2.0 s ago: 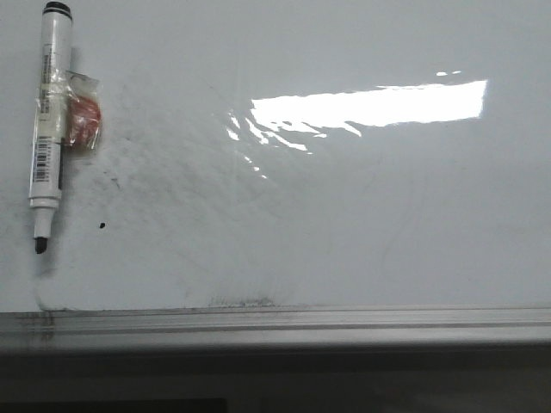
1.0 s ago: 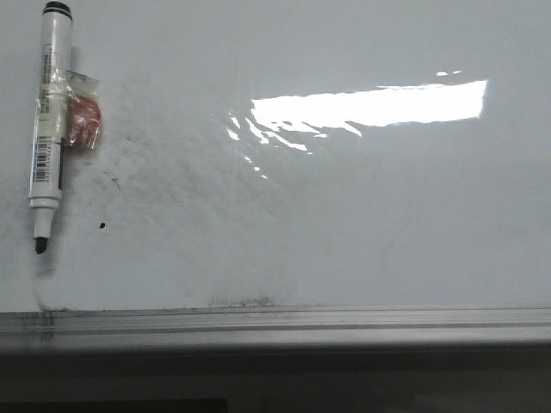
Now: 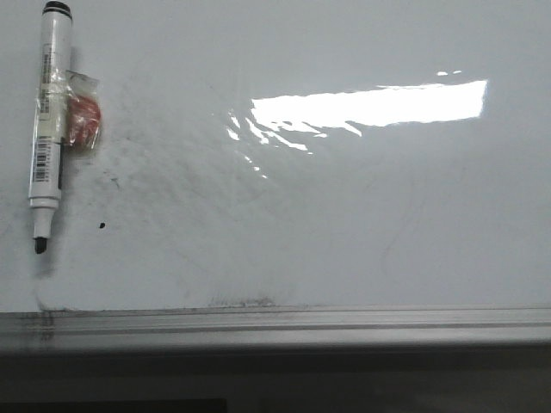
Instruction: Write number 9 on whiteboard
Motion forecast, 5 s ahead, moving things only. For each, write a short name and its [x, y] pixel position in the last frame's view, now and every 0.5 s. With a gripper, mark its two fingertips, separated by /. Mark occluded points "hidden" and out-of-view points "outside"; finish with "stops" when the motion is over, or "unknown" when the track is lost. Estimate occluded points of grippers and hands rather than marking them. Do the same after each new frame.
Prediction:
black marker with red magnet: [57, 124] [57, 124] [57, 124] [57, 124] [59, 124] [61, 124] [97, 116] [150, 126] [142, 59] [148, 92] [206, 40]
left gripper: outside outside outside outside outside [93, 157]/[79, 155] [102, 161]/[92, 158] [131, 185]/[110, 160] [112, 134]/[93, 93] [103, 120]/[84, 74] [41, 82]/[30, 47]
right gripper: outside outside outside outside outside outside outside [485, 48]/[512, 52] outside [144, 45]/[195, 46] outside

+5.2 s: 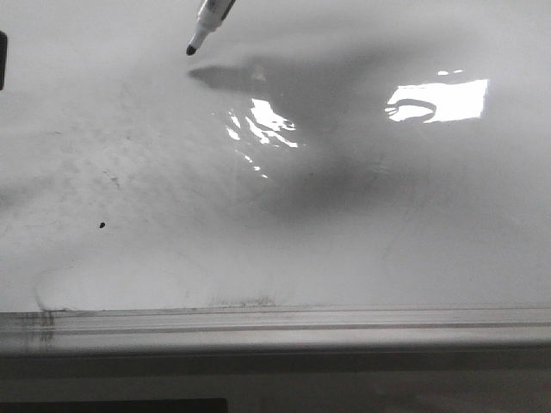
black marker with red magnet: [241, 0] [230, 9] [251, 93] [211, 85] [172, 77] [143, 84] [110, 99] [59, 115] [27, 121] stops
left gripper: [4, 62]/[0, 34] [5, 41]/[0, 15] [5, 40]/[0, 14] [69, 86]/[58, 56] [134, 132]/[116, 98] [133, 144]/[118, 121] [107, 152]/[96, 142] [58, 158]/[49, 152] [27, 159]/[18, 153] [28, 159]/[18, 154] outside
right gripper: outside outside [250, 34]/[291, 43] [211, 19]/[256, 30] [171, 3]/[221, 16] [181, 0]/[223, 8] [194, 0]/[230, 3] [194, 0]/[229, 2] [194, 0]/[229, 1] [194, 0]/[228, 1] outside

